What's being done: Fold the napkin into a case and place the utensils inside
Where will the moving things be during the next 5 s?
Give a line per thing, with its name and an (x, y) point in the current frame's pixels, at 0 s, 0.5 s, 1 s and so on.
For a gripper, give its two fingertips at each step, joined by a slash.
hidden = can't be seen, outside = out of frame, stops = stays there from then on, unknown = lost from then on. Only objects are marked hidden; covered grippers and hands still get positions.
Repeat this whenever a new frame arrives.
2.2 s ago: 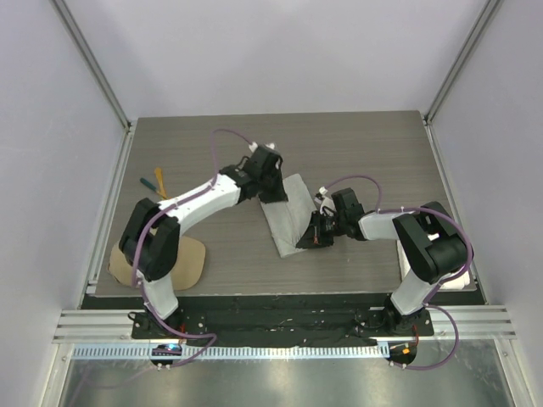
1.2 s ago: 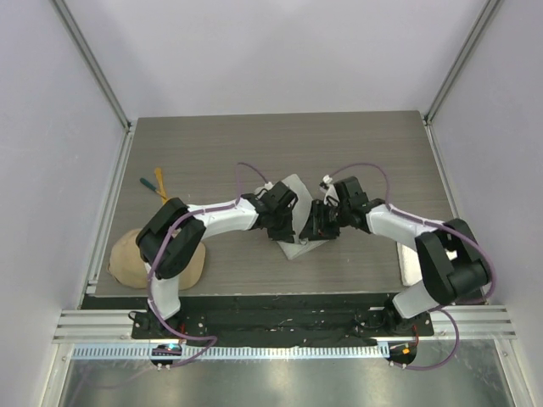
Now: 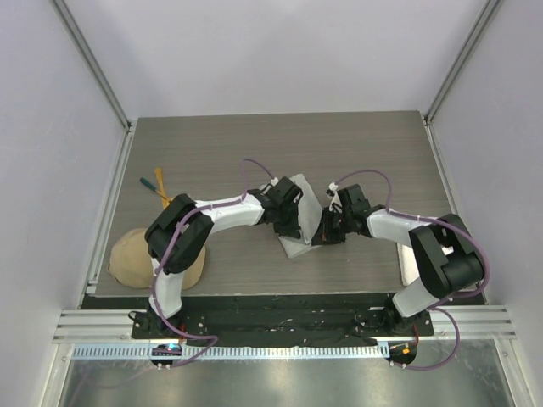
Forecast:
robot's left gripper: (299, 236)/(300, 236) (300, 236)/(300, 236) (300, 236)/(300, 236) (300, 232)/(300, 232) (298, 245)/(298, 245) (297, 241)/(297, 241) (277, 197)/(277, 197) (286, 195)/(286, 195) (280, 189)/(286, 186) (277, 171)/(283, 169) (278, 182)/(288, 179)
robot's right gripper: (312, 243)/(312, 243) (309, 233)/(309, 233) (306, 244)/(306, 244) (308, 248)/(308, 248) (310, 245)/(310, 245) (306, 243)/(306, 243) (306, 243)/(306, 243) (306, 243)/(306, 243) (303, 228)/(305, 228) (298, 185)/(298, 185) (292, 185)/(292, 185)

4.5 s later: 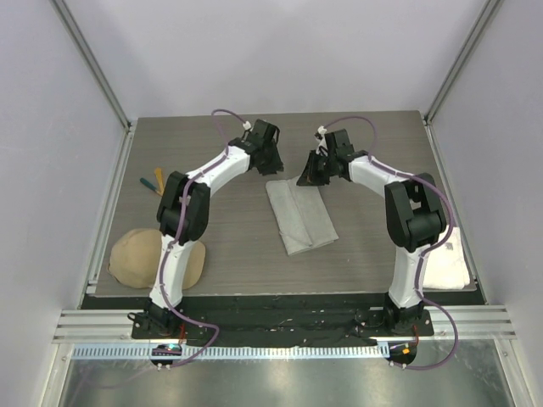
grey cloth napkin: (300, 215) (300, 215) (300, 215) (300, 215) (300, 214) (300, 214) (300, 213) (299, 213) (294, 211) (285, 211) (283, 214)
robot's left gripper: (277, 172)/(283, 170) (277, 182)/(288, 179) (283, 181)/(290, 180) (288, 180)/(288, 180) (281, 175)/(297, 174) (328, 221)/(342, 231) (326, 240)/(337, 254) (325, 238)/(330, 245) (326, 238)/(326, 238) (302, 233)/(302, 233) (292, 239)/(292, 239)
robot's right gripper: (298, 184)/(298, 184) (292, 185)/(292, 185) (290, 189)/(290, 189) (291, 189)/(291, 189) (298, 180)/(303, 183) (346, 209)/(359, 219) (363, 215)/(377, 226) (362, 216)/(375, 227) (358, 218)/(372, 231) (334, 226)/(347, 237) (314, 227)/(326, 236)

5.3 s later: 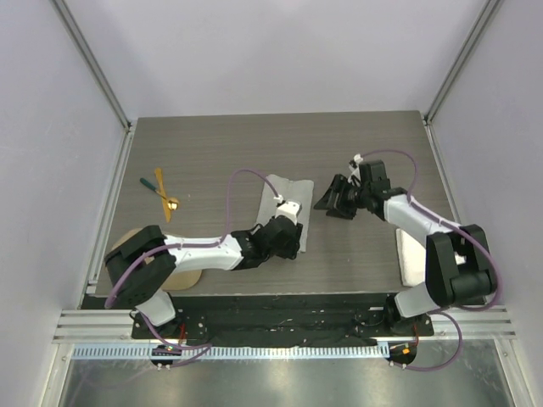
grey cloth napkin: (283, 214) (283, 214) (284, 215) (267, 247) (267, 248) (269, 246) (279, 234) stops
robot's left gripper: (288, 241)/(299, 245) (276, 226)/(281, 226) (263, 224)/(268, 223) (263, 225)/(267, 223) (262, 254)/(262, 254) (249, 255)/(249, 255) (257, 223)/(257, 223) (265, 194)/(277, 194) (221, 230)/(235, 222) (198, 218)/(212, 208) (200, 228)/(213, 218)
robot's right gripper: (315, 207)/(326, 213) (299, 185)/(299, 185) (308, 197)/(308, 197) (298, 253)/(298, 253) (285, 210)/(285, 210) (294, 240)/(294, 240) (305, 246)/(305, 246) (295, 253)/(295, 253) (273, 216)/(283, 215) (249, 229)/(265, 222) (253, 229)/(263, 222)

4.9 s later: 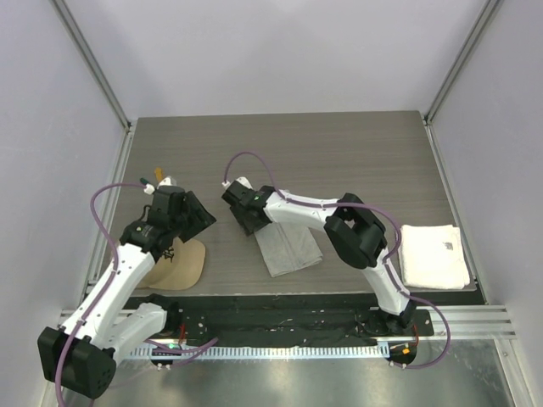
grey cloth napkin: (283, 234) (283, 235) (288, 235) (290, 235) (289, 236) (289, 237) (288, 237) (286, 237) (290, 237) stops
robot's left gripper: (200, 228)/(213, 218) (207, 230)/(221, 219) (233, 229)/(247, 215) (246, 222)/(259, 208) (242, 219)/(256, 206) (210, 218)/(223, 203) (206, 224)/(220, 210) (212, 224)/(227, 210) (239, 220)/(253, 205) (245, 223)/(258, 207) (254, 221)/(264, 207)
robot's right gripper: (252, 230)/(264, 222) (257, 226)/(257, 226) (266, 225)/(266, 225) (264, 226)/(264, 226) (264, 226)/(267, 225) (249, 221)/(262, 217) (254, 226)/(267, 220) (263, 221)/(263, 221) (266, 225)/(266, 225) stops

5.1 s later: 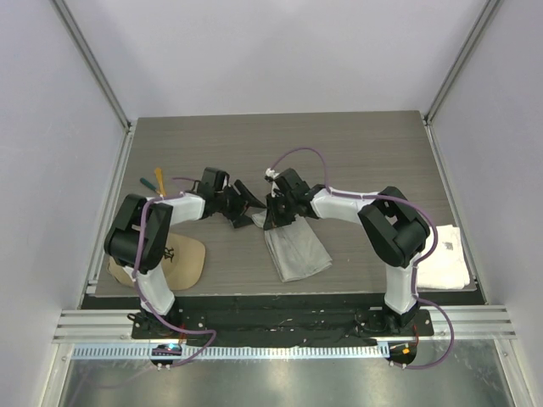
grey cloth napkin: (293, 240) (293, 240) (292, 240) (291, 241) (284, 240) (269, 242) (266, 241) stops
robot's left gripper: (254, 221)/(265, 207) (256, 220)/(263, 211) (256, 221)/(256, 221) (257, 216)/(257, 216) (259, 211)/(259, 210) (277, 202)/(277, 201) stops
robot's right gripper: (266, 228)/(266, 228) (267, 226)/(267, 226) (264, 227)/(275, 226) (288, 218)/(288, 218) (283, 225)/(283, 225) (275, 228)/(275, 228) (285, 223)/(285, 223) (283, 223)/(283, 223) (280, 214)/(289, 214) (274, 214)/(284, 214) (272, 213)/(281, 213)

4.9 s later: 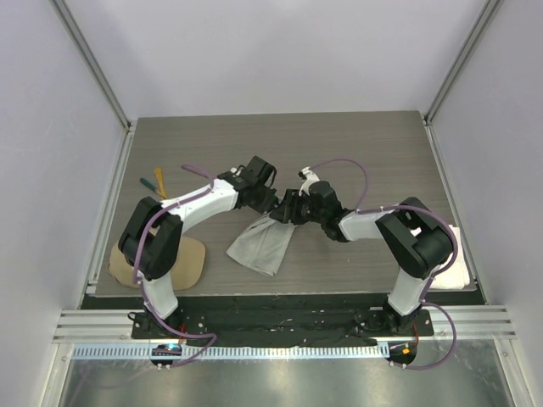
robot's right gripper: (272, 214)/(282, 213) (270, 213)/(280, 213) (268, 214)/(279, 215) (265, 212)/(276, 213) (261, 212)/(274, 212) (277, 218)/(291, 218) (287, 205)/(287, 205) (281, 201)/(281, 201) (276, 200)/(276, 200) (282, 195)/(282, 195) (285, 209)/(285, 209)

